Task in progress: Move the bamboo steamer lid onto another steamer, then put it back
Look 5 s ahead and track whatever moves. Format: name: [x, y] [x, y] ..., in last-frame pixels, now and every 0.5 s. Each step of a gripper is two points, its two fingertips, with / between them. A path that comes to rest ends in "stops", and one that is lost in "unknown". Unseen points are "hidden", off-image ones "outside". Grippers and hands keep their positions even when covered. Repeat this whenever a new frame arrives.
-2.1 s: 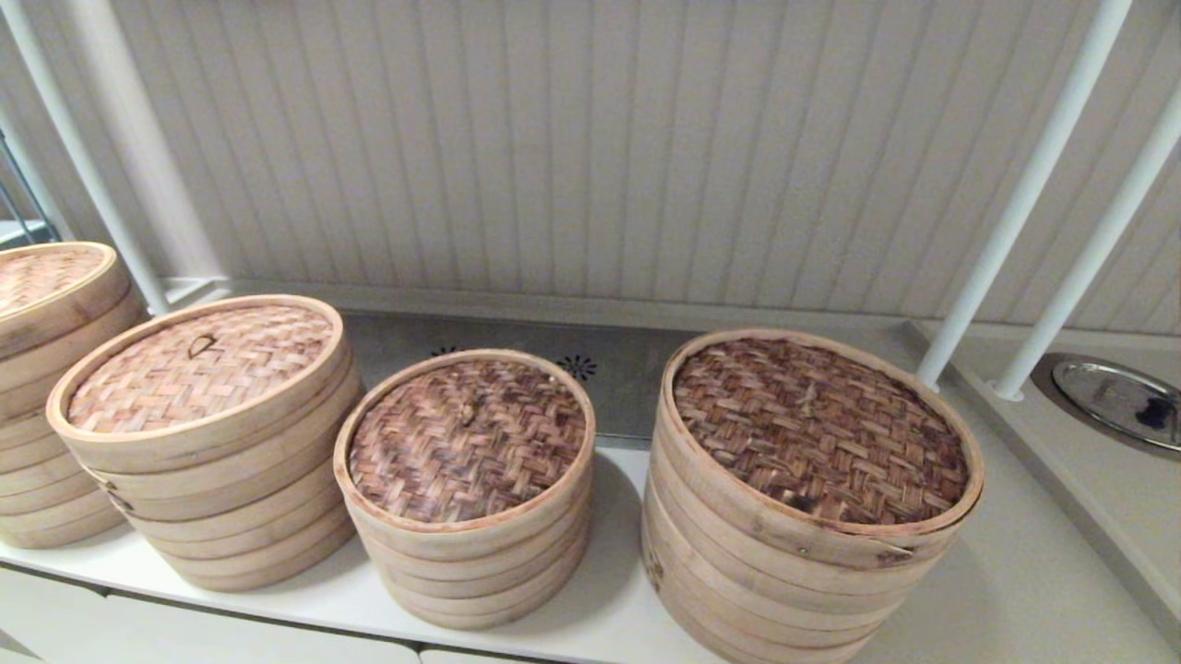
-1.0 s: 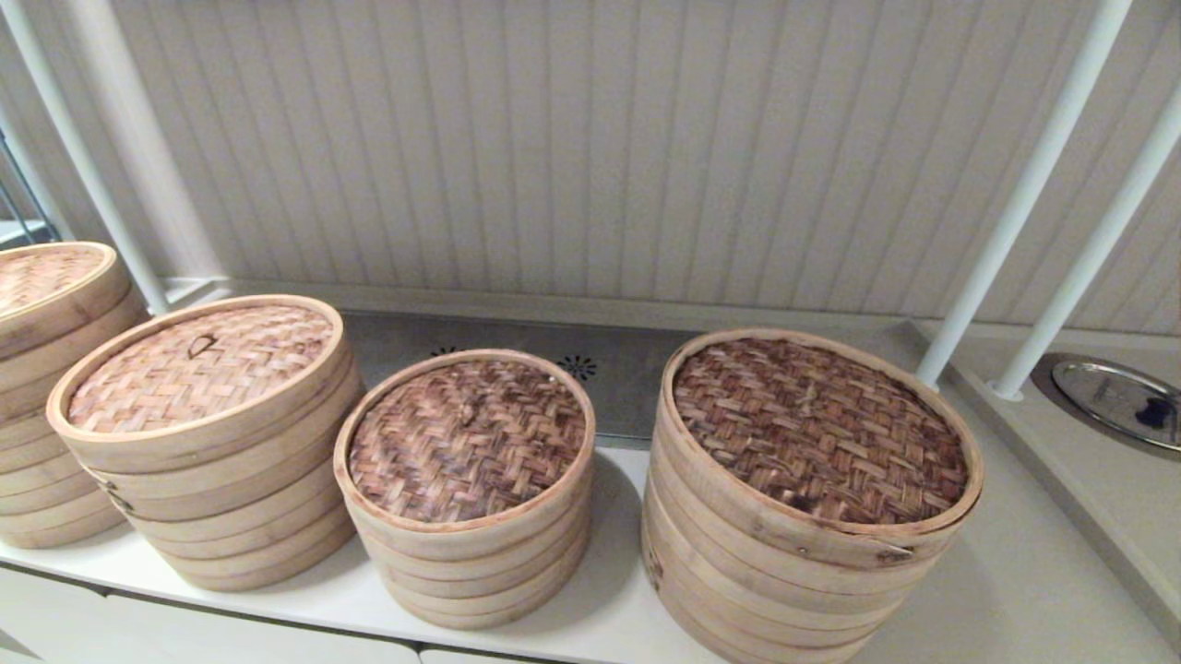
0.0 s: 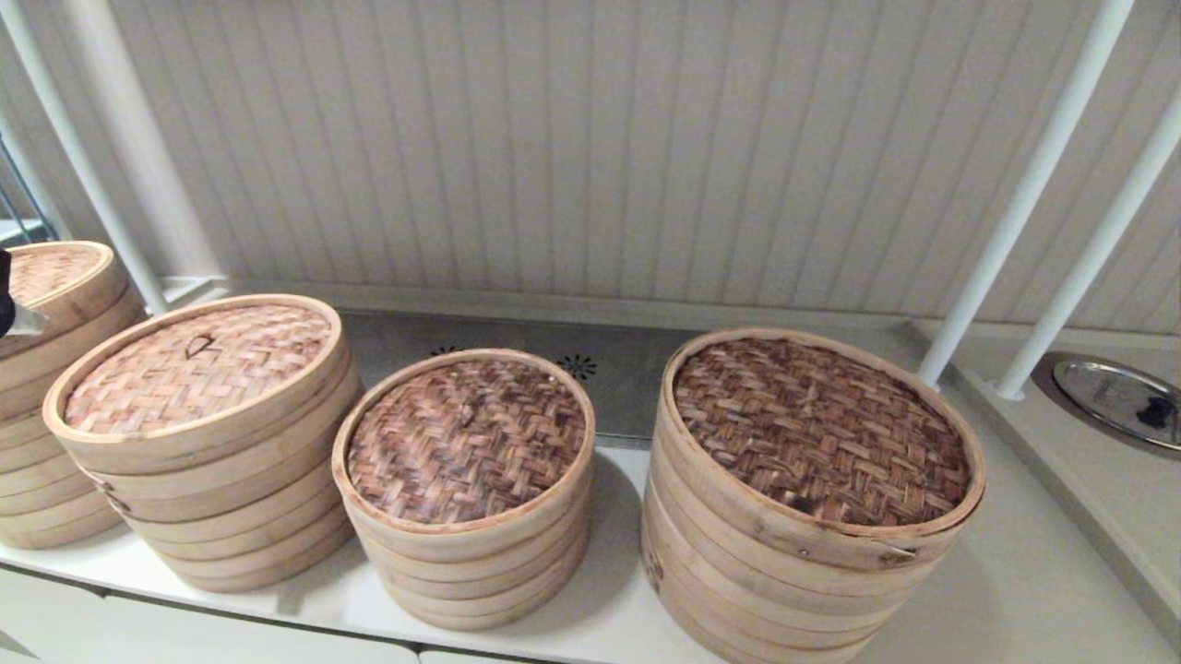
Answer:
woven bamboo steamer lid: [199, 378] [199, 378] [199, 378] [199, 378] [199, 378] [199, 378] [198, 375] [216, 364] [247, 349] [278, 335] [347, 331]
robot's left gripper: [27, 325]/[30, 325] [93, 324]/[122, 324] [144, 335]/[211, 339] [152, 340]/[232, 344] [170, 344]/[232, 347] [201, 349]/[203, 349] [203, 346]/[205, 346] [194, 325]/[197, 325] [213, 302]/[215, 302] [280, 285]/[282, 285] [353, 274]/[355, 274]

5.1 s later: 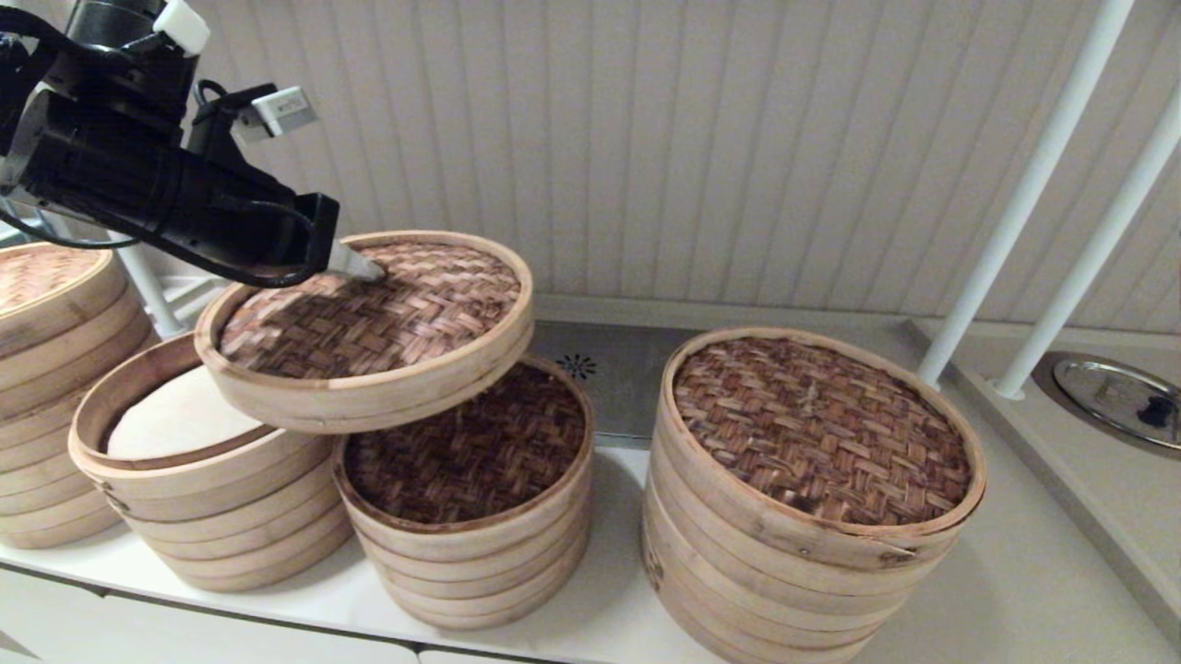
woven bamboo steamer lid: [365, 330] [435, 361] [471, 393] [472, 413] [467, 421] stops
robot's left gripper: [366, 272]/[368, 272] [442, 305]/[444, 305] [473, 343]/[475, 344] [473, 365]/[475, 366] [462, 377]/[464, 378] [448, 375]/[451, 375] [451, 372]/[452, 373] [451, 375]/[453, 376] [458, 372]/[459, 373] [459, 378]/[461, 378] [438, 359]/[480, 368]

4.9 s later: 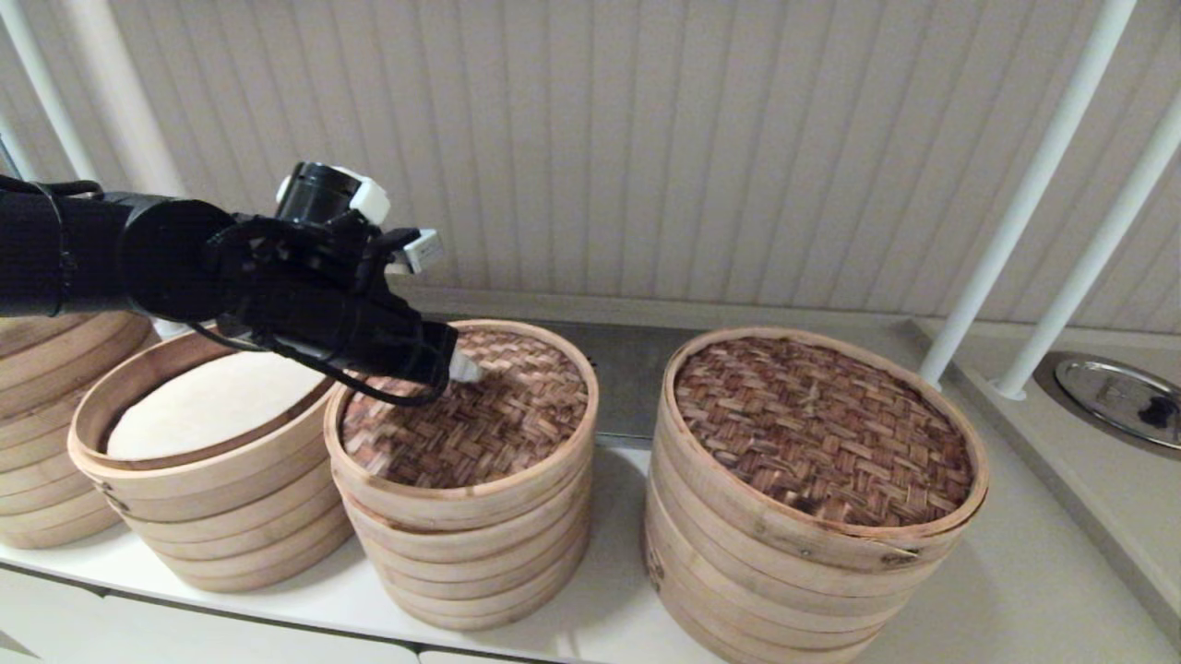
robot's left gripper: [442, 364]/[478, 372] [380, 284]/[447, 292] [227, 271]/[228, 271] [66, 433]/[69, 433] outside outside outside outside stops

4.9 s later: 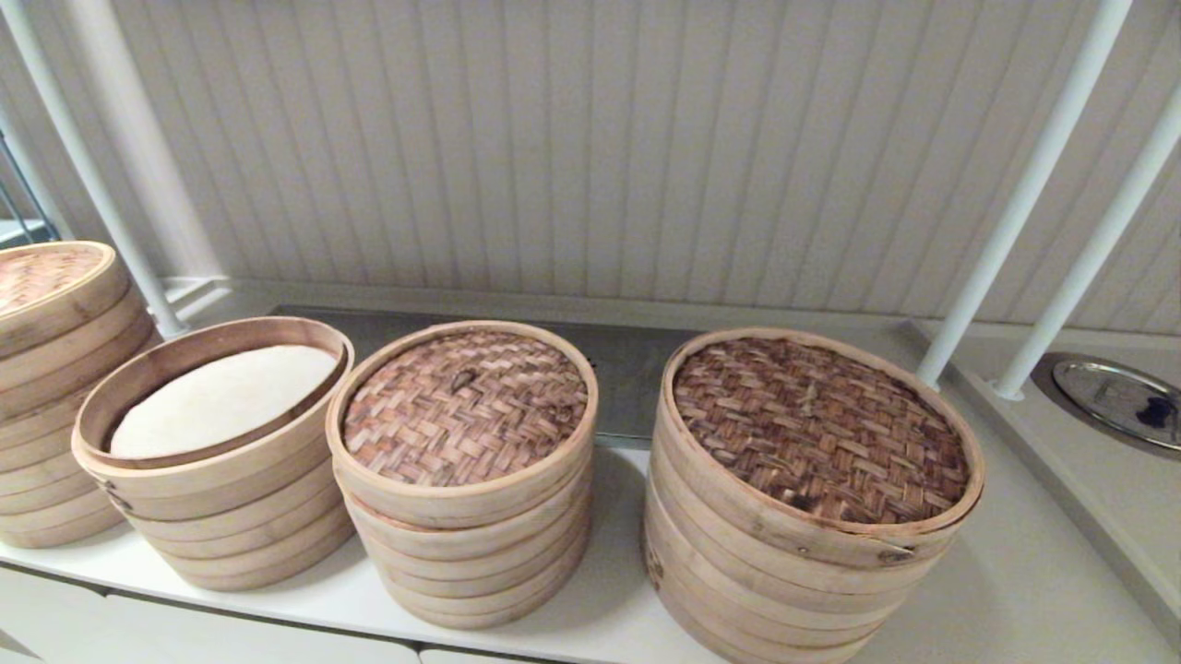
robot's left gripper: outside outside outside outside [83, 302]/[85, 302] [350, 294]/[351, 294] [408, 336]/[439, 344] [421, 353]/[479, 374] [428, 352]/[493, 381] [431, 358]/[497, 394] [434, 364]/[493, 396]

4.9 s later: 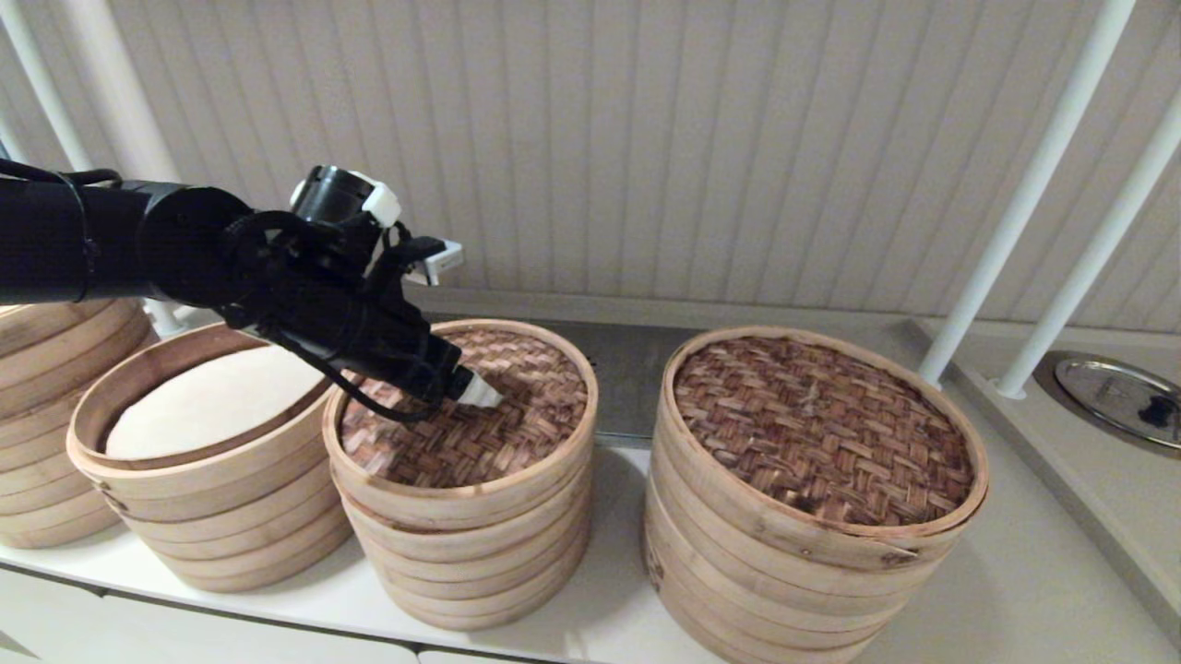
woven bamboo steamer lid: [463, 421] [461, 417] [458, 413] [453, 409] [409, 396] [366, 383] [321, 370] [264, 362] [206, 365] [190, 369] [193, 374]
robot's left gripper: [431, 362]/[496, 397] [456, 380]/[464, 384] [457, 381]/[459, 382] [455, 361]/[457, 362] [442, 350]/[444, 351] [393, 335]/[395, 335] [327, 319]/[329, 320] [273, 307]/[275, 307] [204, 308]/[206, 308] [188, 324]/[190, 324] [191, 337]/[193, 337]

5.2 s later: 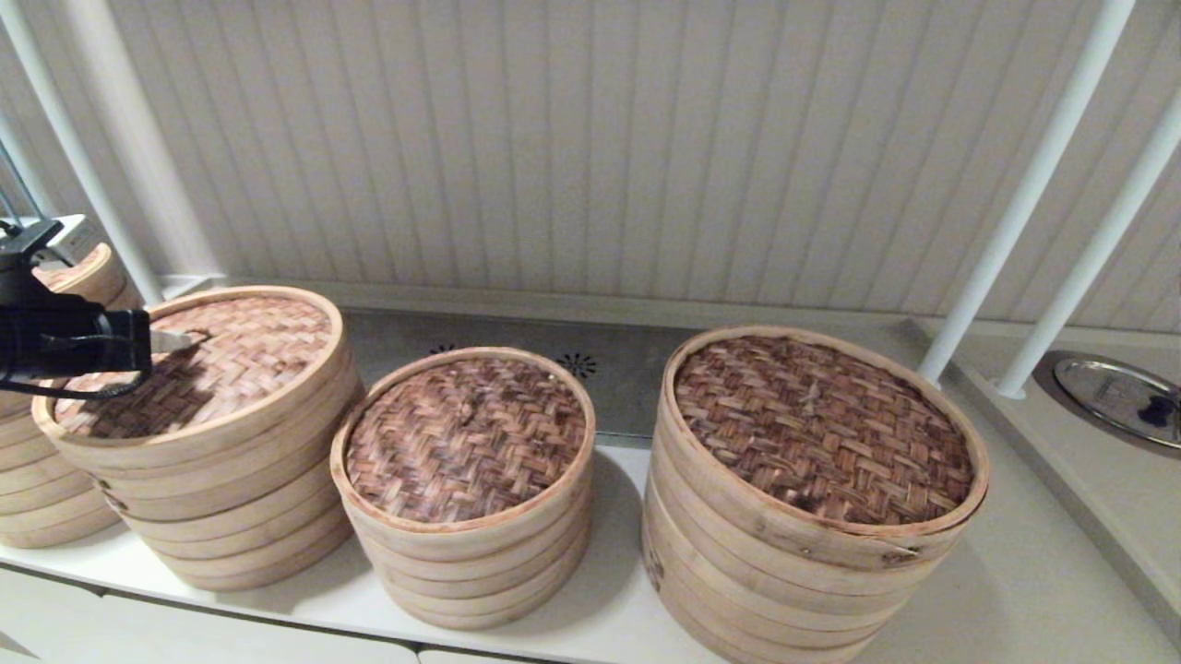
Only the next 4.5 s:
robot's left gripper: [185, 340]/[187, 340] [184, 343]/[186, 343] [184, 335]/[186, 335] [193, 348]/[195, 347] [186, 348]/[201, 347] [155, 330]/[212, 326] [94, 290]/[161, 285] [134, 400]/[135, 400] [209, 562]/[209, 562] outside

